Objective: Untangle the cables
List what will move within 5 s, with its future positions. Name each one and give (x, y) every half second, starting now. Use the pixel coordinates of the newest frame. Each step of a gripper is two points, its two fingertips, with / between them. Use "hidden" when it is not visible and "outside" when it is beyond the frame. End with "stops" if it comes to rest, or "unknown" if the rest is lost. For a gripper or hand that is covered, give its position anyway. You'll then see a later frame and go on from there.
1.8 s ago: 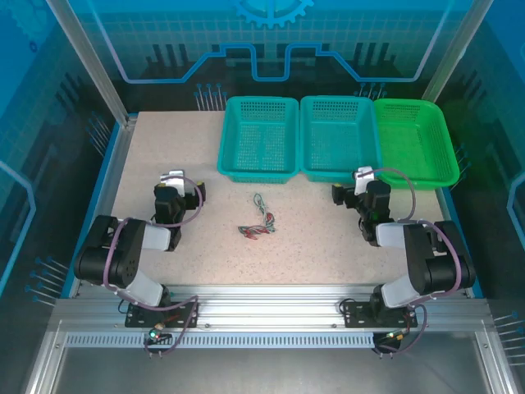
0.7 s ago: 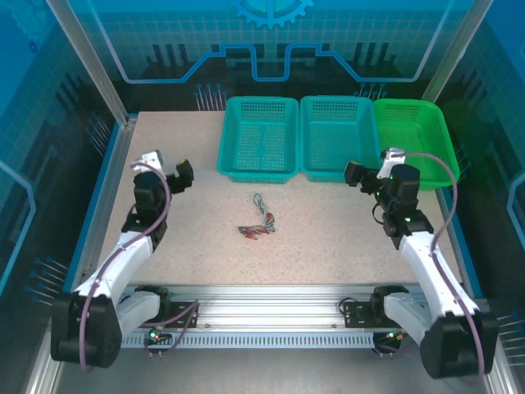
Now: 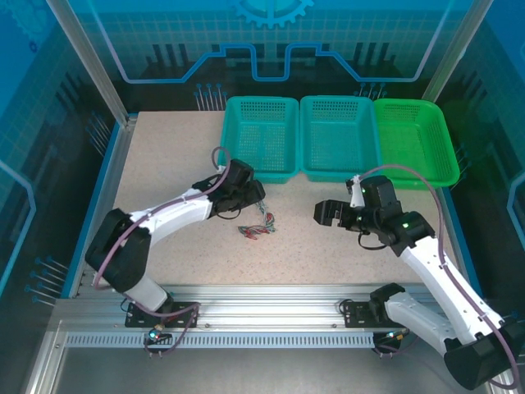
red cable: (257, 230) (257, 230) (255, 222) (254, 213) (253, 205) (266, 205) (280, 204) (290, 204) stops
red cable: (262, 225) (262, 225) (258, 216) (254, 208) (250, 199) (263, 201) (275, 204) (284, 205) (283, 204) (282, 203) (281, 199)
green cable: (260, 218) (260, 218) (256, 211) (252, 204) (249, 197) (261, 200) (273, 203) (283, 206) (284, 204) (285, 202) (285, 198)
white cable: (262, 217) (262, 217) (257, 209) (252, 202) (247, 195) (260, 198) (272, 202) (282, 205) (282, 204) (281, 202) (281, 198)
robot's left gripper: (243, 199)/(258, 193) (253, 201)/(261, 198) (254, 195)/(255, 195) (255, 195)/(255, 194) (233, 185)/(233, 185) (211, 176)/(211, 176) (219, 192)/(231, 189) (256, 203)/(268, 201) (264, 206)/(273, 205) (270, 194)/(275, 193) (262, 193)/(267, 193)
robot's right gripper: (317, 211)/(342, 216) (322, 215)/(348, 220) (291, 216)/(315, 211) (251, 220)/(269, 212) (255, 202)/(256, 202) (263, 207)/(264, 207) (291, 209)/(291, 208) (301, 200)/(302, 200) (295, 201)/(295, 201) (292, 200)/(292, 200) (292, 198)/(292, 198)

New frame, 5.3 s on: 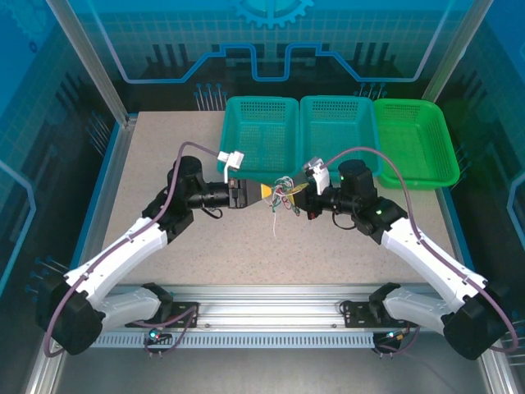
red cable: (288, 201) (293, 210) (298, 219) (296, 218) (290, 212) (294, 236) (298, 235) (290, 232) (274, 232) (276, 233) (282, 231)
red cable: (281, 197) (284, 207) (288, 218) (282, 219) (270, 215) (278, 235) (281, 234) (273, 233) (259, 237) stops
green cable: (284, 196) (287, 207) (291, 218) (285, 220) (272, 215) (279, 236) (281, 235) (274, 232) (259, 239) stops
white cable: (281, 197) (285, 207) (289, 218) (283, 219) (270, 214) (277, 234) (279, 233) (272, 232) (258, 239) stops
robot's left gripper: (268, 192)/(271, 191) (247, 179)/(247, 179) (260, 202)/(269, 203) (277, 217)/(284, 218) (263, 212)/(263, 212) (270, 234)/(271, 234) (274, 233)/(275, 233) (258, 233)/(258, 232) (253, 240)/(254, 240) (257, 239)/(258, 239) (252, 242)/(259, 242)
robot's right gripper: (290, 193)/(290, 193) (313, 189)/(313, 189) (320, 218)/(320, 218) (299, 218)/(300, 218) (316, 213)/(319, 212) (302, 223)/(315, 221) (285, 231)/(291, 230) (314, 217)/(314, 217) (297, 218)/(309, 217) (281, 233)/(293, 230) (288, 236)/(298, 233)

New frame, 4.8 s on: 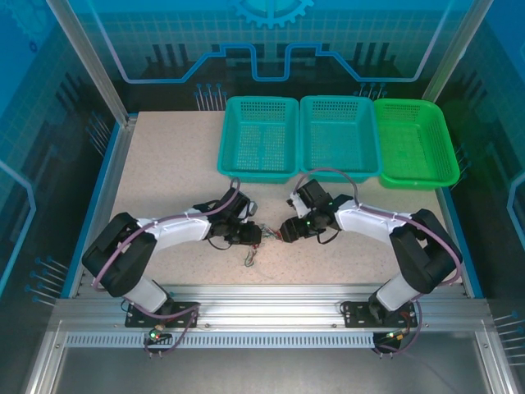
red cable: (277, 234) (289, 227) (306, 220) (342, 206) (358, 184) (320, 139) (267, 117) (258, 150) (263, 158) stops
red cable: (260, 238) (258, 235) (255, 234) (243, 231) (234, 229) (235, 229) (235, 229) (235, 229) (235, 229) (242, 236) (259, 224)
green cable: (261, 240) (259, 238) (256, 236) (245, 234) (235, 231) (235, 231) (235, 231) (235, 231) (235, 231) (244, 237) (261, 223)
white cable: (259, 241) (258, 240) (255, 238) (244, 235) (234, 233) (234, 232) (234, 232) (234, 232) (234, 232) (244, 237) (260, 224)
robot's left gripper: (253, 240)/(259, 240) (253, 242)/(253, 242) (243, 240)/(243, 240) (229, 237)/(229, 237) (216, 237)/(231, 234) (222, 192)/(240, 189) (221, 175)/(240, 174) (207, 194)/(228, 189) (228, 217)/(242, 219) (245, 222)/(246, 222) (258, 201)/(258, 201)
robot's right gripper: (285, 235)/(300, 230) (298, 230)/(299, 230) (359, 214)/(359, 214) (398, 209)/(398, 209) (374, 189)/(374, 189) (351, 129)/(352, 129) (273, 92)/(273, 92) (253, 118)/(274, 122) (288, 159)/(311, 159) (301, 180)/(324, 181) (280, 202)/(298, 202)

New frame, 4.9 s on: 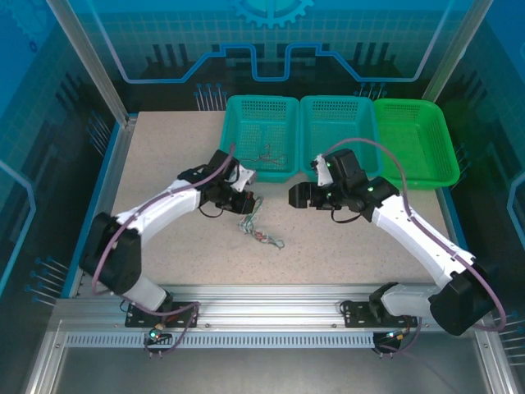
red cable: (255, 227) (272, 212) (278, 200) (282, 190) (291, 186) (304, 183) (299, 188) (291, 187) (290, 186) (290, 185) (302, 193)
green cable: (258, 226) (276, 211) (285, 204) (290, 197) (298, 192) (310, 189) (306, 193) (299, 191) (298, 190) (298, 190) (313, 197)
white cable: (257, 226) (273, 216) (280, 206) (284, 197) (292, 193) (305, 189) (300, 194) (291, 194) (289, 192) (289, 192) (306, 198)
robot's left gripper: (253, 209)/(253, 209) (264, 192)/(264, 192) (239, 172)/(239, 172) (263, 186)/(268, 185) (272, 186)/(273, 185) (246, 172)/(246, 172) (273, 188)/(280, 186) (278, 187)/(286, 186) (270, 173)/(275, 172) (277, 184)/(281, 182) (272, 182)/(272, 182)
robot's right gripper: (291, 198)/(309, 199) (260, 208)/(267, 207) (285, 198)/(285, 198) (277, 190)/(277, 190) (275, 188)/(275, 188) (311, 184)/(311, 184) (293, 190)/(293, 190) (286, 189)/(286, 189) (285, 188)/(285, 188) (285, 187)/(285, 187) (298, 189)/(298, 189)

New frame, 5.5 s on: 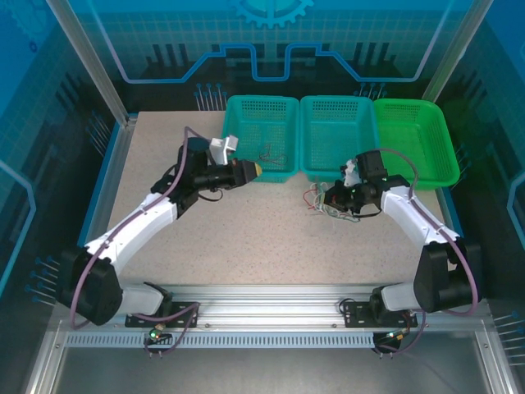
red cable: (318, 202) (307, 205) (296, 207) (294, 209) (294, 208) (296, 207) (289, 198) (270, 170) (263, 147) (260, 149) (258, 159)
green cable: (333, 207) (321, 209) (310, 211) (308, 211) (307, 211) (311, 208) (339, 211) (360, 223) (342, 236) (330, 237) (314, 225)
white cable: (327, 206) (316, 208) (306, 209) (306, 211) (305, 211) (310, 208) (337, 203) (355, 207) (336, 217) (324, 225) (310, 229)
robot's left gripper: (259, 172)/(262, 171) (287, 196)/(287, 196) (281, 196)/(282, 196) (286, 201)/(287, 201) (287, 201)/(288, 200) (287, 202)/(288, 202) (278, 197)/(278, 197) (258, 188)/(258, 187) (240, 120)/(240, 120) (246, 135)/(257, 129) (263, 161)/(278, 154)
robot's right gripper: (324, 202)/(324, 202) (299, 200)/(299, 200) (299, 204)/(300, 205) (294, 203)/(302, 205) (292, 203)/(295, 204) (303, 205)/(304, 205) (349, 205)/(349, 205) (366, 218)/(366, 218) (347, 233)/(347, 233) (336, 234)/(336, 234) (319, 218)/(319, 218)

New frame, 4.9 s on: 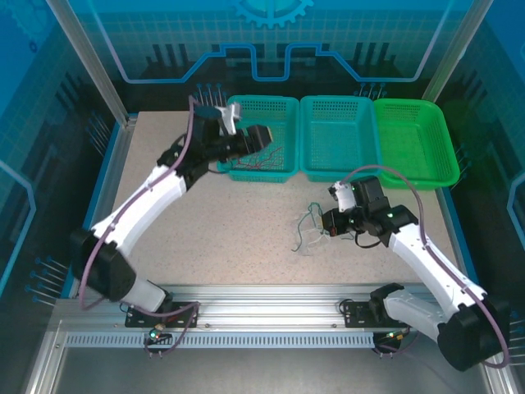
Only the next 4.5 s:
green cable: (317, 226) (301, 222) (297, 221) (298, 215) (299, 210) (298, 208) (301, 209) (311, 212) (319, 218) (320, 221)
white cable: (313, 231) (300, 225) (292, 225) (295, 220) (298, 214) (298, 212) (294, 208) (286, 181) (264, 135) (282, 111)
robot's left gripper: (256, 142)/(270, 136) (262, 198)/(278, 207) (281, 210)/(284, 217) (255, 168)/(255, 168) (250, 132)/(254, 134) (268, 190)/(277, 201) (283, 203)/(284, 203) (272, 158)/(272, 158) (241, 98)/(241, 98) (277, 70)/(277, 70)
robot's right gripper: (322, 221)/(323, 221) (307, 213)/(307, 213) (300, 212)/(300, 212) (323, 195)/(324, 194) (323, 207)/(323, 207) (304, 199)/(304, 198) (303, 197)/(304, 197) (318, 217)/(318, 217) (324, 221)/(325, 220) (318, 211)/(329, 211)

